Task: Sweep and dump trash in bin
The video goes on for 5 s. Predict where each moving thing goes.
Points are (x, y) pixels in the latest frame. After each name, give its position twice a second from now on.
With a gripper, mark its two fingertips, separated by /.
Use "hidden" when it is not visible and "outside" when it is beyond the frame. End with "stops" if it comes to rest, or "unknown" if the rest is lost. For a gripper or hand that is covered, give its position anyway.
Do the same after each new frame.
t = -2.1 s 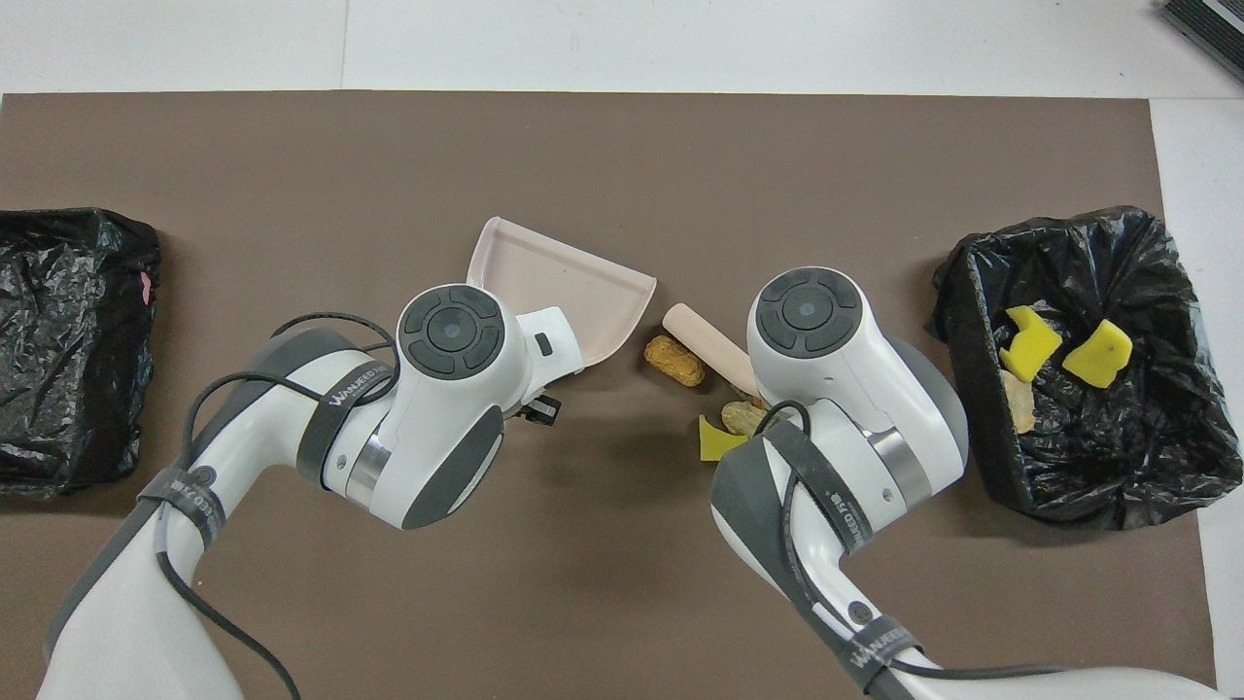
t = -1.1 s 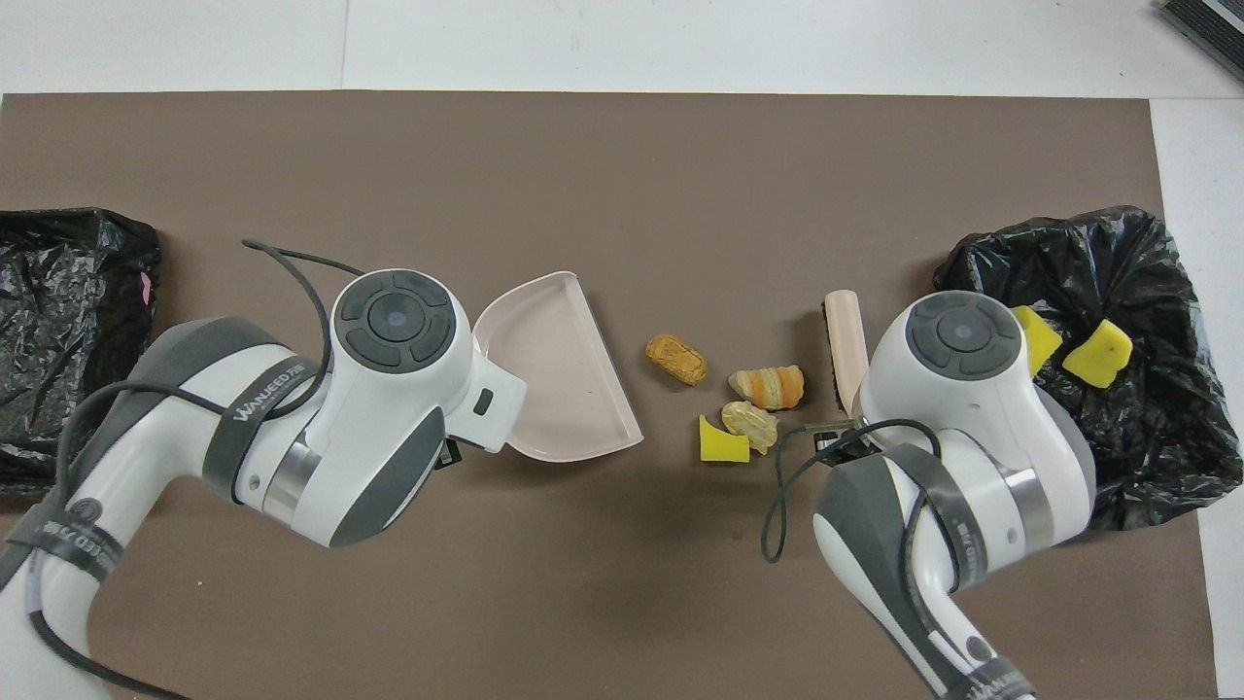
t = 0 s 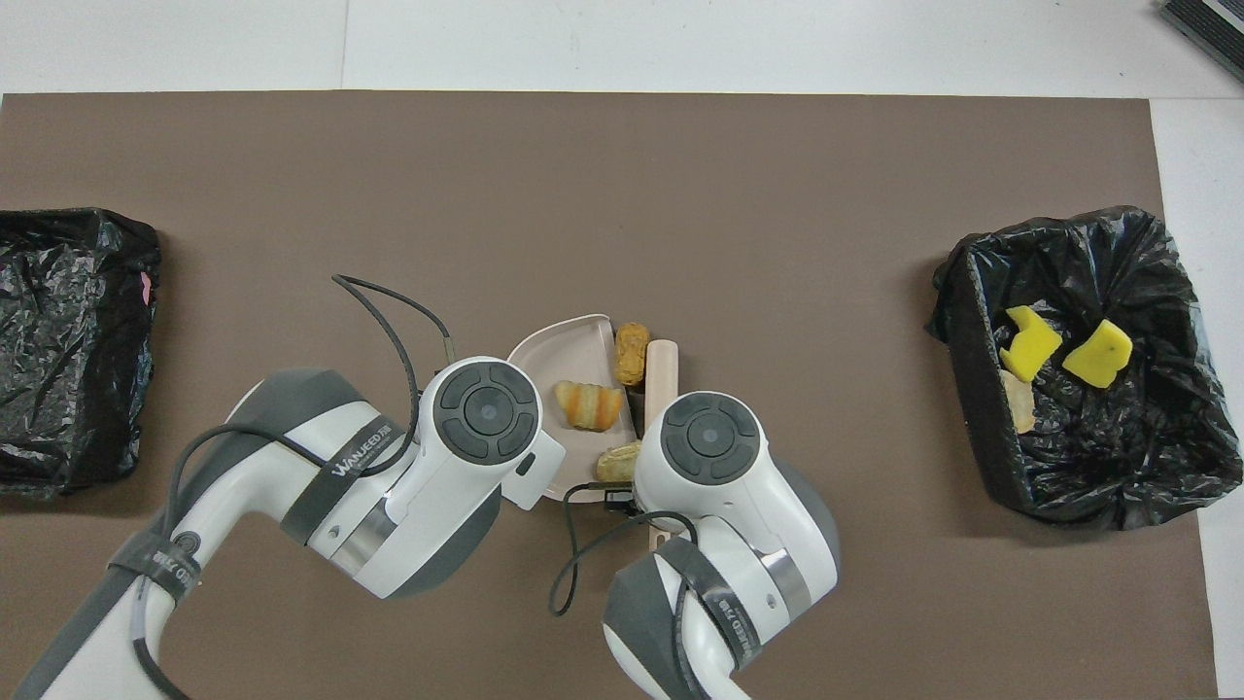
beige dustpan: (552, 410) (550, 412) (555, 422) (545, 454) (536, 469) (529, 467) (523, 457) (436, 425) (215, 391) (21, 352) hidden
beige hand brush: (659, 461) (651, 456) hidden (690, 583) (641, 568) (634, 552) (679, 541) (602, 548) (569, 583) stops
golden brown nugget: (632, 352) (576, 350) (574, 360) (577, 390) (573, 407) (561, 405) (545, 395) (464, 359) (245, 321) (17, 280) hidden
striped croissant: (587, 404) (562, 401) (561, 409) (560, 439) (550, 453) (536, 453) (522, 446) (435, 414) (219, 383) (12, 346) hidden
pale lumpy food piece: (624, 463) (600, 470) (595, 480) (589, 514) (574, 529) (562, 527) (556, 518) (467, 495) (265, 461) (42, 433) hidden
yellow sponge piece: hidden hidden (673, 492) (670, 492) (612, 488) (568, 480) (558, 469) (476, 441) (267, 404) (38, 373) hidden
robot's left gripper: (455, 449)/(450, 424) (456, 447)/(452, 422) (455, 446)/(453, 421) (448, 477)/(449, 452) (439, 487)/(439, 461) (434, 490)/(434, 465) (418, 487)/(416, 462) (321, 454)/(319, 427) (88, 441)/(84, 413) outside outside
robot's right gripper: (668, 512)/(648, 511) (646, 515)/(625, 515) (728, 552)/(705, 546) (710, 656)/(689, 648) (628, 619)/(608, 615) (642, 619)/(621, 621) (707, 601)/(685, 604) (623, 609)/(602, 612) (584, 651)/(560, 652) (622, 593)/(543, 594) (739, 451)/(655, 467)

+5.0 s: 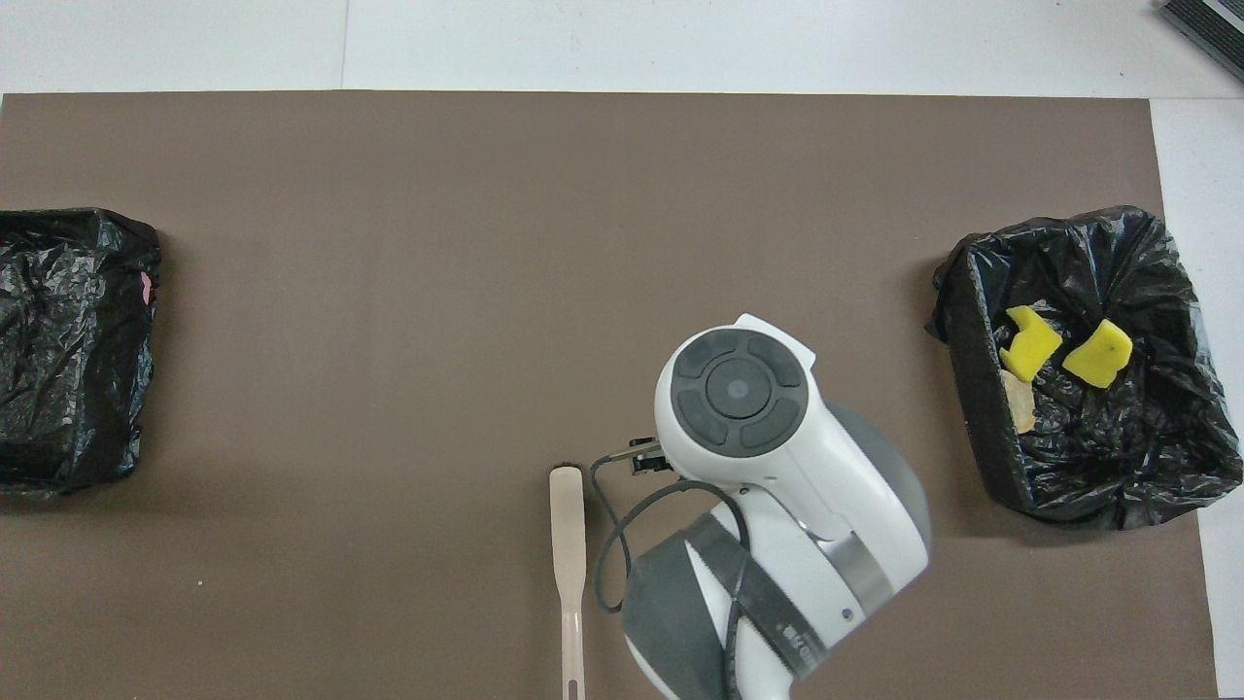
beige dustpan: hidden hidden hidden (23, 315) (211, 284) (436, 272) (534, 277) (553, 293) stops
robot's left gripper: outside outside outside outside (75, 344)/(60, 316) (381, 371)/(357, 358) (528, 369)/(503, 366) (564, 379)/(540, 379) (577, 360)/(507, 363) (431, 329)/(336, 330) (223, 372)/(108, 364)
robot's right gripper: (748, 443)/(664, 459) (904, 331)/(813, 356) (1111, 294)/(1008, 306) (1127, 330)/(1025, 339) (1114, 339)/(1015, 344) stops

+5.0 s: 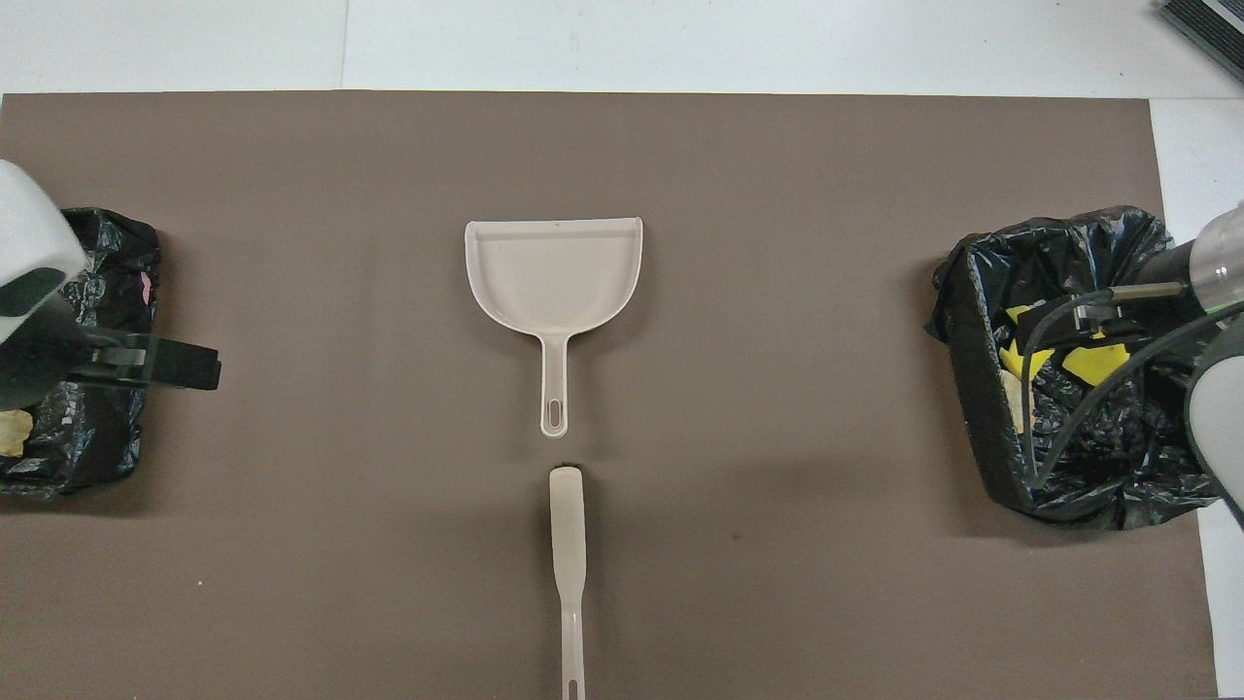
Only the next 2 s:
robot's left gripper: (211, 373)/(94, 364) (119, 345)/outside (112, 345)/outside (57, 340)/outside (50, 350)/outside

